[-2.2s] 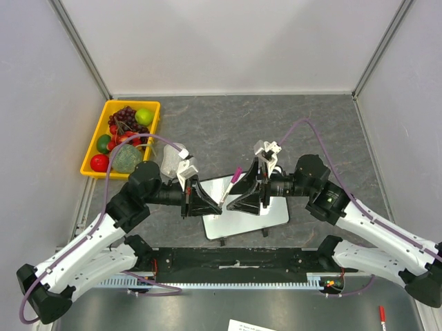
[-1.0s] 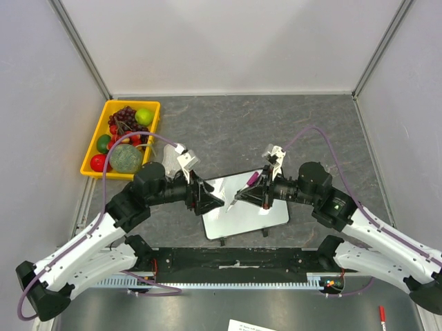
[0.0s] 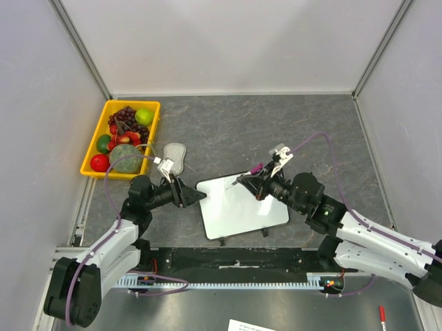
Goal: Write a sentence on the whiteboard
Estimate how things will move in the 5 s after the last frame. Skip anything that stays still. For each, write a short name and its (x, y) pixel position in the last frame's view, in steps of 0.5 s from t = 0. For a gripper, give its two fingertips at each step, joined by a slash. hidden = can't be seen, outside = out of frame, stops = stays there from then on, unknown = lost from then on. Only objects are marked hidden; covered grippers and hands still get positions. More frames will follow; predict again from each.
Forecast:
white marker with magenta cap: (244, 177) (231, 183) (229, 184) (230, 184) (228, 185) (228, 188) (230, 189) (230, 185) stops
robot's left gripper: (200, 192)/(206, 194) (205, 197)/(205, 198) stops
robot's right gripper: (239, 177)/(239, 177) (225, 181)/(225, 181) (222, 184)/(222, 184) (226, 181)/(226, 181) (224, 181)/(224, 181) (224, 185)/(224, 185) (226, 188)/(226, 188) (226, 183)/(226, 183) (224, 181)/(224, 181) stops

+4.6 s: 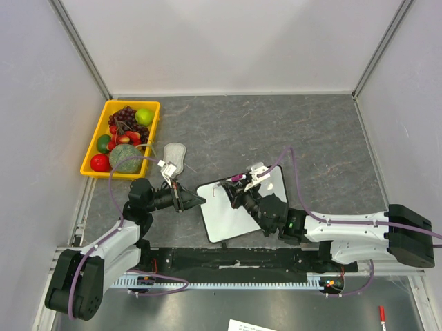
white marker with magenta cap: (229, 182) (230, 183) (231, 185) (235, 185) (240, 183) (237, 183) (235, 183) (234, 184) (235, 186) (236, 185) (238, 184)
robot's right gripper: (224, 179)/(224, 179) (228, 180)/(228, 180) (227, 183)/(227, 183) (224, 186)/(224, 186) (235, 180)/(235, 180) (233, 181)/(233, 181) (230, 181)/(230, 181) (230, 181)/(230, 181) (230, 186)/(230, 186) (232, 183)/(232, 183) (234, 181)/(234, 181)

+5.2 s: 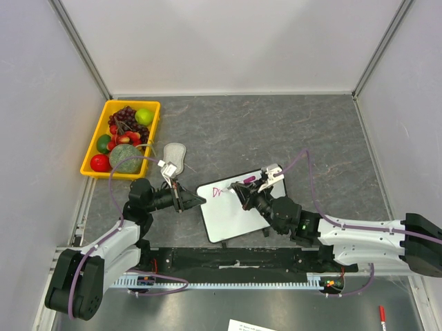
white marker with magenta cap: (239, 184) (244, 184) (240, 186) (242, 186) (243, 182) (240, 183) (242, 186) (246, 185) stops
robot's right gripper: (235, 182)/(235, 182) (239, 181)/(239, 181) (235, 184)/(235, 184) (238, 183)/(238, 183) (239, 180)/(239, 180) (236, 181)/(236, 181) (237, 184)/(237, 184) (242, 183)/(242, 183) (244, 179)/(244, 179) (243, 178)/(243, 178) (241, 181)/(241, 181)

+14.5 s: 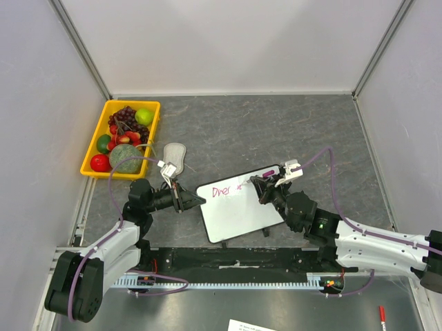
white marker with magenta cap: (258, 179) (258, 180) (259, 181) (269, 175) (265, 175) (264, 175) (266, 174) (270, 172) (269, 172) stops
robot's right gripper: (254, 176)/(254, 176) (257, 179)/(257, 179) (254, 180)/(254, 180) (264, 173)/(264, 173) (261, 174)/(261, 174) (259, 173)/(259, 173) (262, 172)/(262, 172) stops

